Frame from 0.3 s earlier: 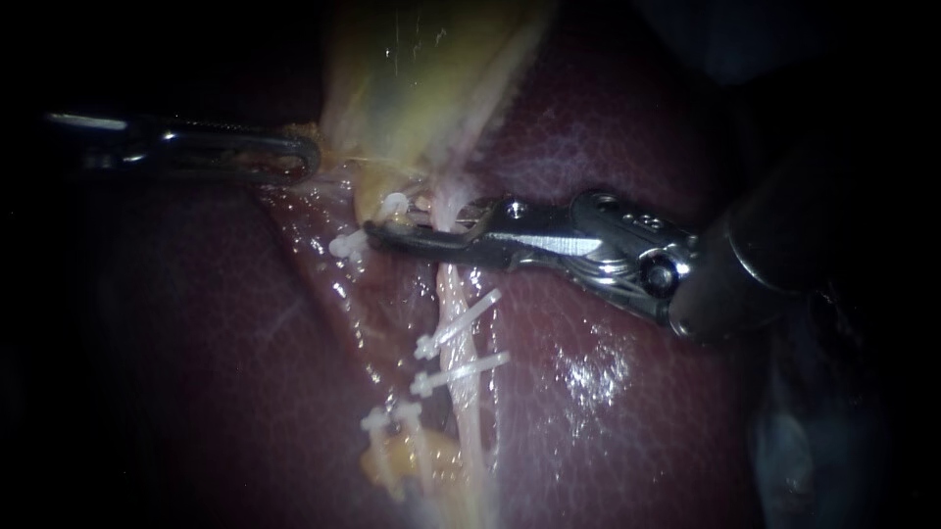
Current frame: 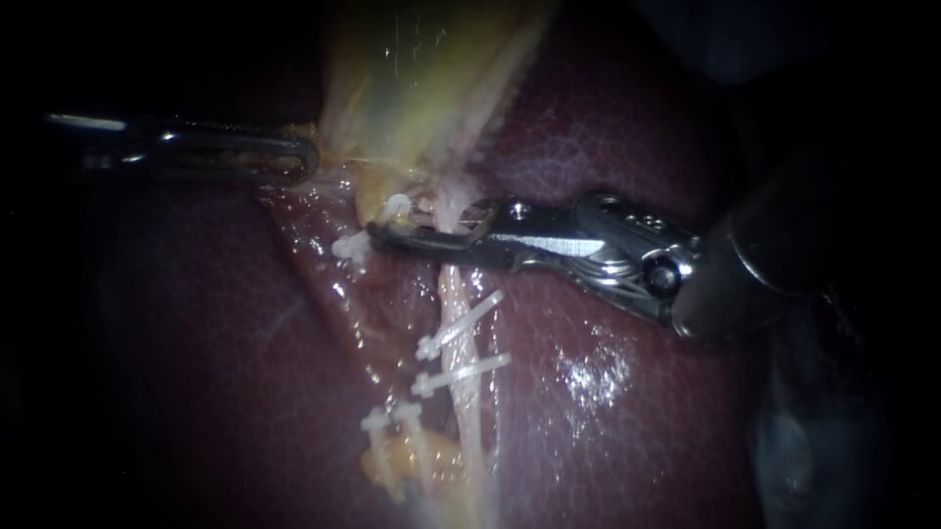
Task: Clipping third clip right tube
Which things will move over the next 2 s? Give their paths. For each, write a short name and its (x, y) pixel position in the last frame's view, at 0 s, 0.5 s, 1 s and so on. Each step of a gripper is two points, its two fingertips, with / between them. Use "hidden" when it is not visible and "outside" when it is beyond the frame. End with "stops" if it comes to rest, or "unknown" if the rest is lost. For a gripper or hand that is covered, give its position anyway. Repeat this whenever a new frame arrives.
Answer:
right gripper: (369, 229)/(403, 206) (370, 264)/(401, 220) (380, 263)/(398, 225) (389, 261)/(395, 229) (394, 260)/(393, 232)

